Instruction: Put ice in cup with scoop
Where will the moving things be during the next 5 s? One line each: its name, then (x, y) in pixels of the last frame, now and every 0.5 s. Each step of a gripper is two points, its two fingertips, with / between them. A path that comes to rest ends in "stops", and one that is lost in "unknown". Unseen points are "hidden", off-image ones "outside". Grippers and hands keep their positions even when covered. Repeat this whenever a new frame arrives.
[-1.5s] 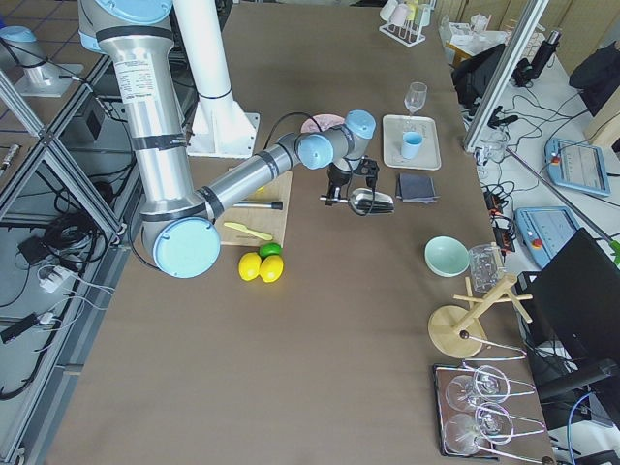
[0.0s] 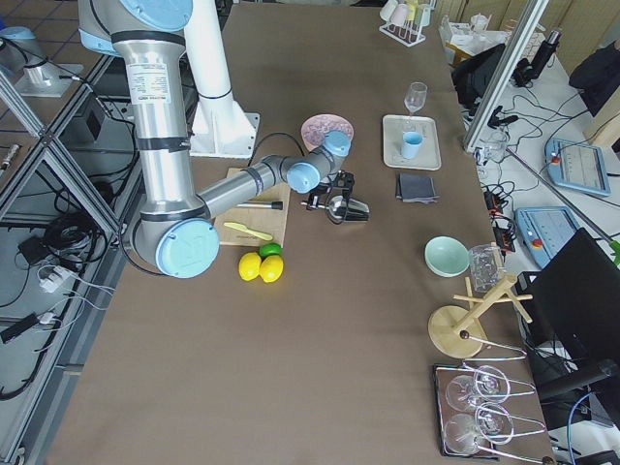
robot's right gripper: (309, 204)/(308, 209) (307, 203)/(307, 208) (309, 194)/(306, 211) (311, 190)/(309, 211) (323, 207)/(325, 230) (327, 254)/(333, 280) (320, 297)/(324, 328) (311, 313)/(311, 346) stops

